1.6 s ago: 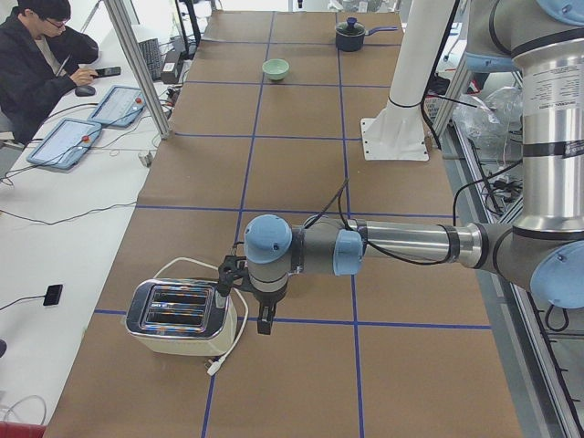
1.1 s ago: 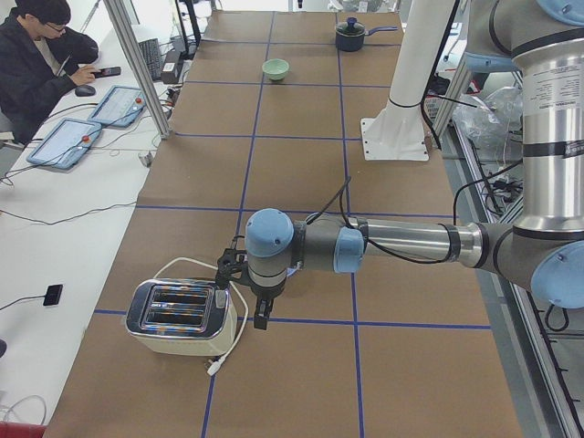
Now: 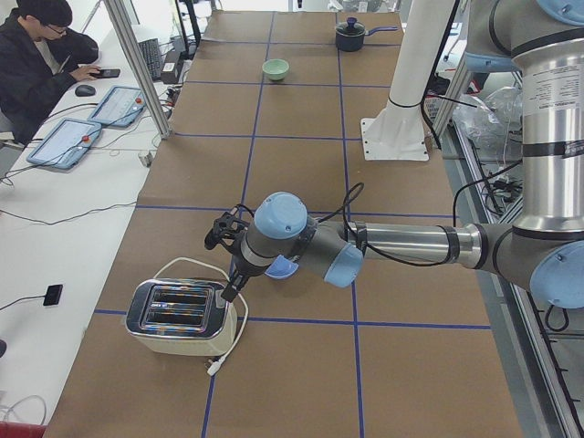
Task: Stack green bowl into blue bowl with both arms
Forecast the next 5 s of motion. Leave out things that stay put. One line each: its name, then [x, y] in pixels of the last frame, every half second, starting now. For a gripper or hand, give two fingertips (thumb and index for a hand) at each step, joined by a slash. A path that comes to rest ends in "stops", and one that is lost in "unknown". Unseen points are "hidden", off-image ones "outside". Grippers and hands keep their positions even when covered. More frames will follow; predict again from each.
blue bowl: [280, 265] [280, 265] [280, 265] [278, 265] [274, 251] [270, 234] [266, 217] [270, 172] [277, 140] [282, 135] [288, 131]
robot's left gripper: [229, 294]/[247, 265] [246, 282]/[254, 253] [261, 288]/[265, 261] [266, 290]/[270, 265] [270, 281]/[272, 274] [271, 274]/[272, 273] [267, 239]/[267, 237] [262, 183]/[263, 182] [281, 144]/[281, 143] [287, 138]/[287, 137] [290, 138]/[290, 137]

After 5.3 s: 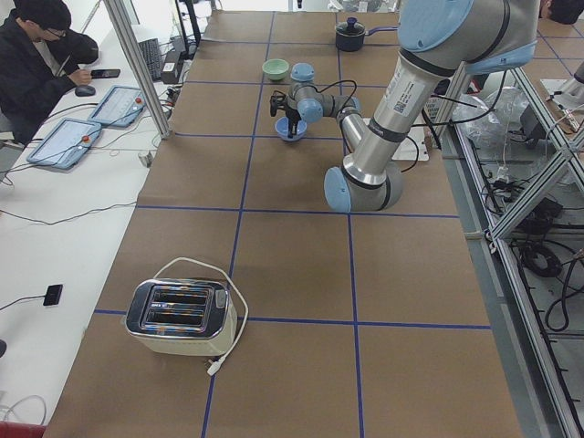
green bowl: [276, 69] [276, 69] [276, 69] [276, 69] [276, 69] [276, 69] [276, 69] [276, 69] [272, 67] [269, 67] [274, 83]
robot's left gripper: [290, 138]/[290, 137] [290, 137]/[291, 124] [278, 143]/[281, 126] [253, 186]/[261, 168] [226, 272]/[244, 246] [222, 328]/[247, 298] [228, 336]/[253, 305] [228, 336]/[253, 305] [229, 337]/[254, 306] [235, 340]/[258, 308] [254, 335]/[264, 298]
robot's right gripper: [298, 8]/outside [297, 7]/outside [286, 8]/outside [282, 18]/[280, 10] [281, 28]/[280, 20] [277, 49]/[277, 41] [277, 61]/[276, 54] [279, 63]/[278, 59] [277, 61]/[277, 60] [266, 59]/[266, 59] [270, 73]/[270, 73]

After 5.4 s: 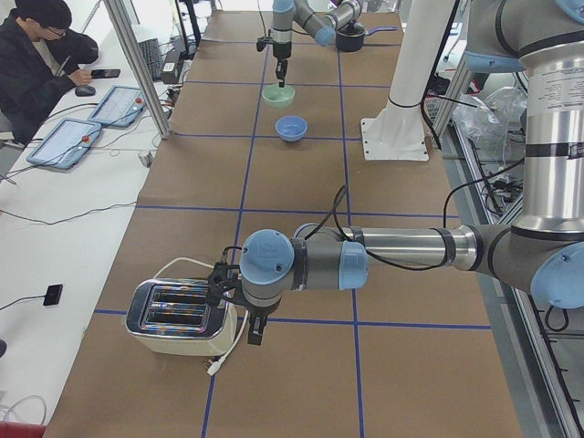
green bowl: [278, 96] [288, 110] [293, 120] [292, 123] stops
hand on the left: [85, 70]/[92, 77] [85, 70]/[92, 77] [85, 70]/[92, 77] [85, 70]/[92, 77] [85, 70]/[92, 77] [85, 70]/[92, 77] [72, 80]/[80, 85] [56, 90]/[65, 95] [48, 94]/[57, 97] [50, 87]/[58, 90] [52, 80]/[59, 83]
robot's left gripper: [256, 334]/[263, 297] [256, 334]/[263, 297] [255, 334]/[263, 296] [255, 334]/[263, 297] [255, 334]/[263, 297] [255, 334]/[263, 297] [255, 334]/[263, 296] [255, 334]/[263, 297] [258, 337]/[266, 300] [266, 348]/[272, 311] [249, 332]/[256, 297]
robot's right gripper: [280, 87]/[281, 87] [295, 104]/[295, 104] [296, 111]/[296, 110] [294, 113]/[294, 113] [294, 114]/[294, 114] [294, 114]/[294, 114] [294, 115]/[294, 114] [293, 116]/[294, 113] [276, 99]/[280, 91] [257, 64]/[259, 54] [262, 34]/[261, 24]

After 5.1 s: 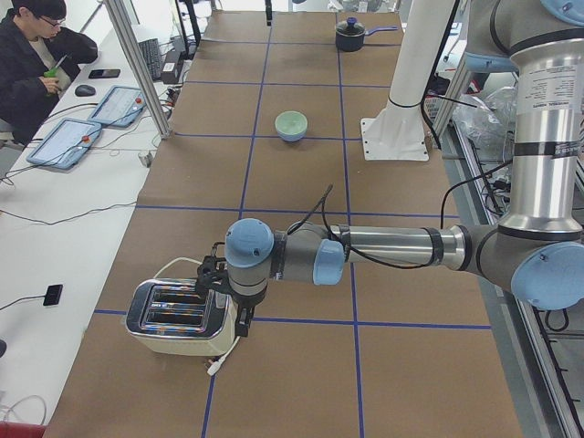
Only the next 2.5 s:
hand on the left: [52, 78]/[59, 81] [61, 74]/[68, 80] [61, 72]/[69, 77] [58, 69]/[66, 74] stops
hand on the right: outside [47, 34]/[53, 29] [49, 30]/[54, 24] [53, 24]/[55, 16] [57, 20]/[57, 9] [59, 19]/[60, 8]
robot's right gripper: [268, 26]/[266, 16] [290, 12]/[291, 3] [294, 9]/[295, 1] stops

